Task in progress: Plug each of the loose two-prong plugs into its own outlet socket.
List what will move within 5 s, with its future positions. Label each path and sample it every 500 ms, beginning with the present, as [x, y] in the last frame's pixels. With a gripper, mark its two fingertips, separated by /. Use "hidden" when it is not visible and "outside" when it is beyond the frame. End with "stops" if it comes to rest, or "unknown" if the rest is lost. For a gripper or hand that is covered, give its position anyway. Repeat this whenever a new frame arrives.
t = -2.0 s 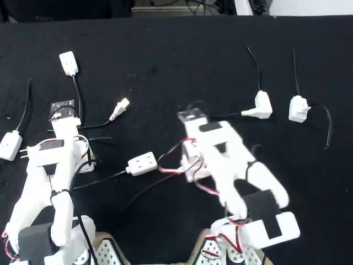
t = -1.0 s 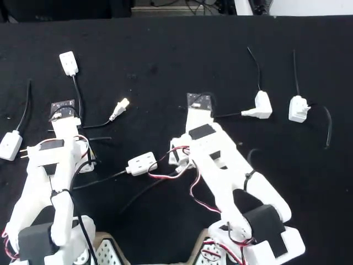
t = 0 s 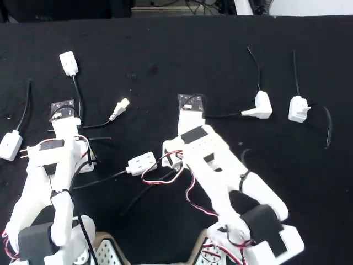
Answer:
white two-prong plug with black cord: [184, 163] hidden hidden hidden hidden hidden hidden [191, 157] hidden hidden hidden
right gripper: [177, 158]/[190, 166] [180, 160]/[190, 166] [183, 159]/[192, 165] [185, 158]/[194, 164] [188, 158]/[196, 163] [190, 155]/[197, 161] [194, 150]/[201, 156] [189, 153]/[197, 160] [187, 141]/[196, 144] [189, 137]/[194, 131] [188, 148]/[194, 142]

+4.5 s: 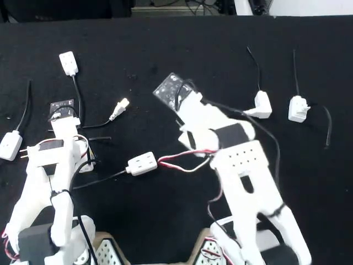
right gripper: [189, 137]/[194, 131] [188, 148]/[194, 142] [188, 159]/[193, 153] [188, 169]/[193, 163] [187, 172]/[192, 165] [185, 176]/[191, 170] [183, 179]/[189, 173] [182, 178]/[188, 172] [181, 180]/[187, 174] [180, 184]/[186, 178] [180, 185]/[185, 179]

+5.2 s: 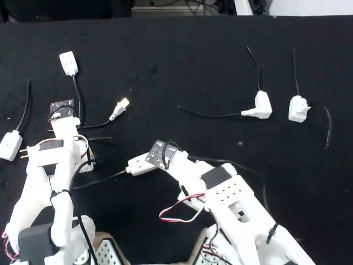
left gripper: [78, 149]/[88, 147] [78, 149]/[88, 147] [78, 149]/[88, 147] [78, 149]/[88, 147] [79, 148]/[90, 147] [79, 147]/[93, 146] [87, 142]/[102, 142] [103, 135]/[116, 136] [109, 135]/[112, 140] [109, 136]/[124, 137] [108, 137]/[124, 138]
right gripper: [179, 185]/[185, 179] [181, 183]/[187, 177] [183, 182]/[188, 176] [182, 179]/[187, 173] [166, 172]/[172, 166] [150, 166]/[156, 160] [138, 161]/[144, 154] [132, 159]/[138, 152] [125, 161]/[130, 155] [125, 161]/[131, 154] [127, 158]/[134, 153]

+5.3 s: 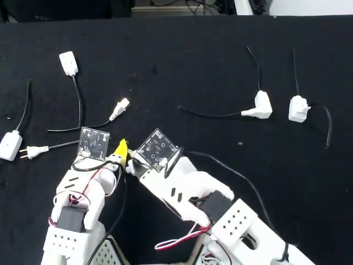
left gripper: [109, 137]/[125, 139] [97, 143]/[112, 143] [97, 150]/[112, 152] [95, 150]/[110, 151] [83, 146]/[98, 147] [78, 145]/[94, 145] stops
right gripper: [129, 152]/[136, 149] [140, 151]/[147, 148] [144, 156]/[151, 150] [145, 157]/[153, 152] [147, 160]/[156, 154] [147, 160]/[156, 155] [146, 160]/[154, 155] stops

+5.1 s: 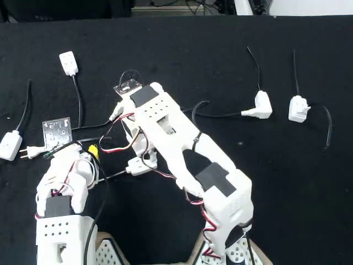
white outlet socket with black cord: [142, 164] [142, 164] [142, 164] [142, 164] [141, 165] [140, 166] [139, 168] [146, 172] hidden [268, 93] [280, 94]
left gripper: [78, 145]/[94, 145] [78, 145]/[94, 145] [78, 145]/[94, 145] [74, 144]/[90, 142] [66, 144]/[81, 140] [54, 147]/[70, 141] [43, 151]/[58, 142] stops
right gripper: [144, 161]/[155, 155] [142, 160]/[154, 154] [142, 160]/[154, 154] [141, 161]/[153, 154] [140, 165]/[149, 155] [140, 170]/[144, 157] [140, 176]/[138, 159] [146, 180]/[146, 163] [183, 143]/[195, 133] [248, 102]/[263, 100] [273, 93]/[289, 95]

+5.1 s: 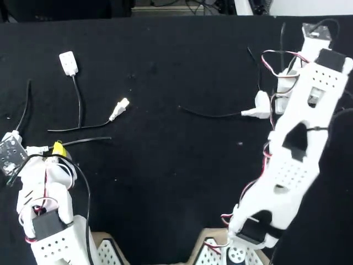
white outlet socket with black cord: [283, 94] [283, 103] [282, 109] stops
left gripper: [41, 151]/[56, 142] [41, 151]/[56, 142] [41, 151]/[56, 142] [41, 151]/[56, 142] [42, 150]/[57, 141] [48, 146]/[64, 137] [65, 142]/[81, 136] [70, 143]/[85, 140] [40, 138]/[54, 135] [16, 132]/[30, 129] [8, 128]/[22, 124]
right gripper: [276, 93]/[292, 95] [276, 101]/[291, 103] [274, 107]/[291, 109] [278, 89]/[295, 91] [278, 73]/[295, 76] [213, 106]/[231, 102] [177, 139]/[192, 132] [160, 153]/[174, 145] [159, 156]/[172, 147] stops

